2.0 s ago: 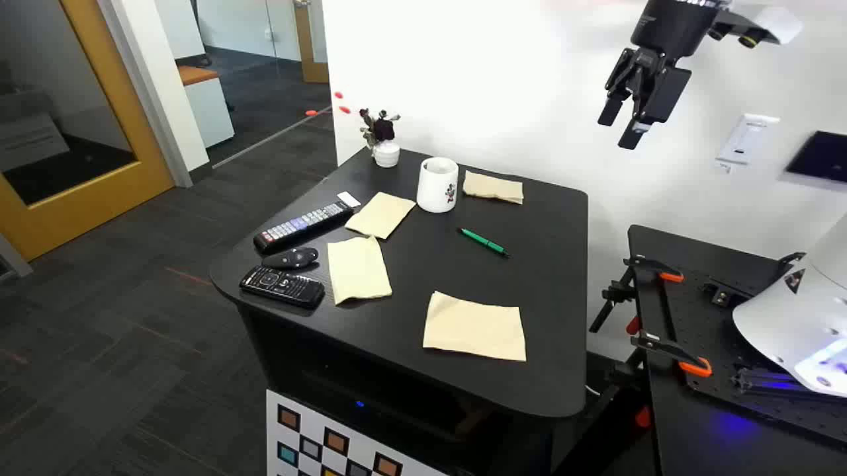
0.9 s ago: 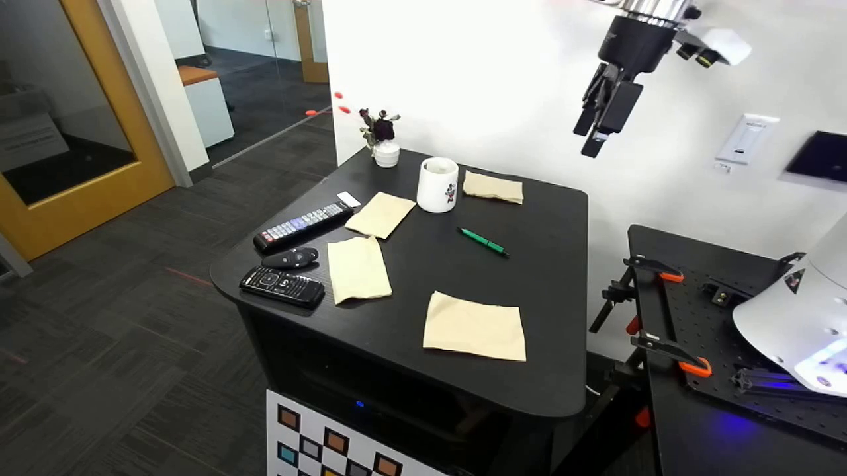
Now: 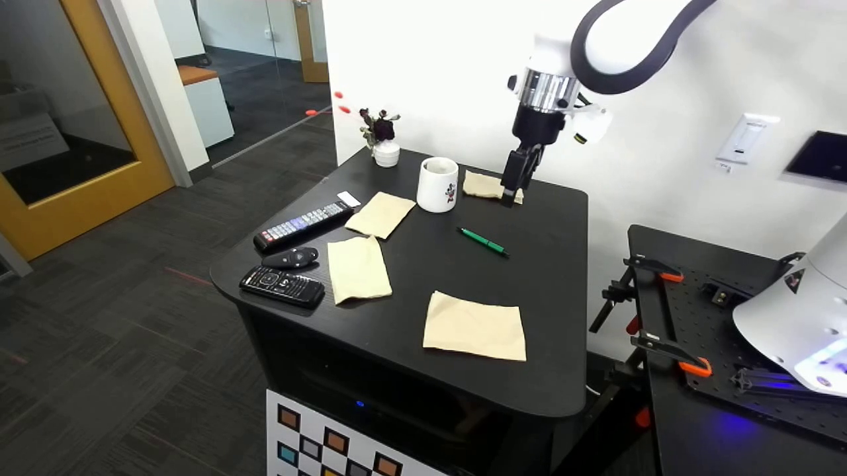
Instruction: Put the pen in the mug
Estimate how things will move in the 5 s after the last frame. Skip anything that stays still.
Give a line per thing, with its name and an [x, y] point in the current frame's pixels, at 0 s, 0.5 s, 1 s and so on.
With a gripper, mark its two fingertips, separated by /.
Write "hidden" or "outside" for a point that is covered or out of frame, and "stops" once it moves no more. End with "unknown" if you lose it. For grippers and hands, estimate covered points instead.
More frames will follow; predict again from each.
green pen: [483, 242] [483, 242] [483, 242] [483, 242] [483, 242] [483, 242] [480, 242] [471, 230] [460, 193] [453, 170] [449, 163]
gripper: [521, 188]/[507, 204] [497, 202]/[477, 218] [490, 214]/[466, 229] [491, 223]/[466, 238] [491, 227]/[466, 242] [487, 235]/[470, 246] [477, 239]/[474, 241] [463, 225]/[460, 227] [450, 166]/[447, 167] [451, 167]/[447, 168] [446, 154]/[442, 155]

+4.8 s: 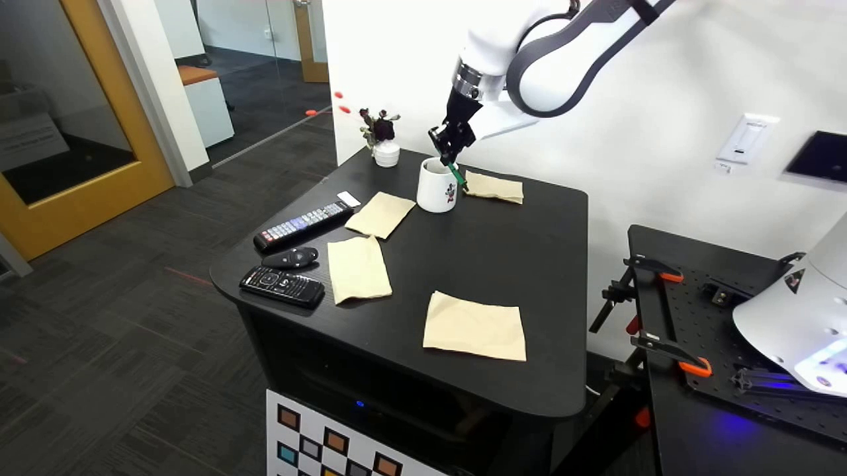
green pen: [453, 168] [443, 156] [451, 148] [457, 143] hidden hidden hidden hidden hidden hidden hidden
gripper: [448, 160]/[444, 161] [442, 144]/[437, 144] [452, 134]/[447, 134] [462, 125]/[458, 124] [457, 117]/[453, 116] [448, 114]/[444, 113] [444, 124]/[439, 124] [441, 133]/[436, 133] [438, 142]/[433, 142] [441, 143]/[421, 144] [452, 132]/[414, 135]

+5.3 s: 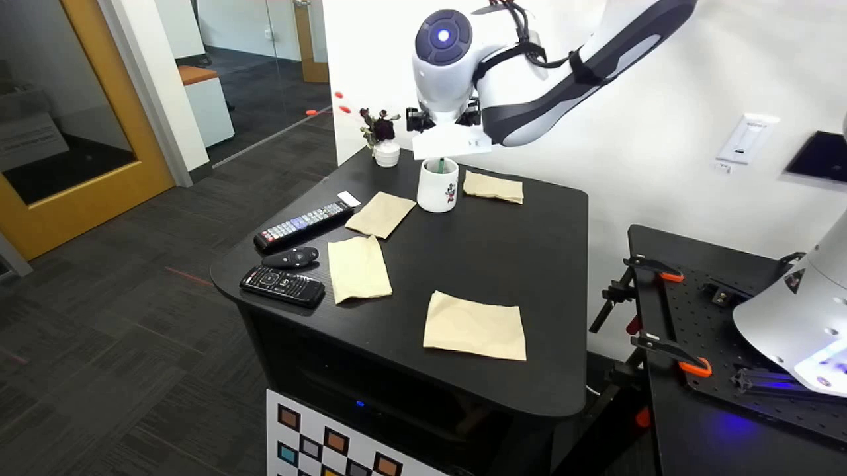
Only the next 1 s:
gripper: [462, 126]/[423, 130] [481, 118]/[441, 125] [492, 123]/[451, 130]

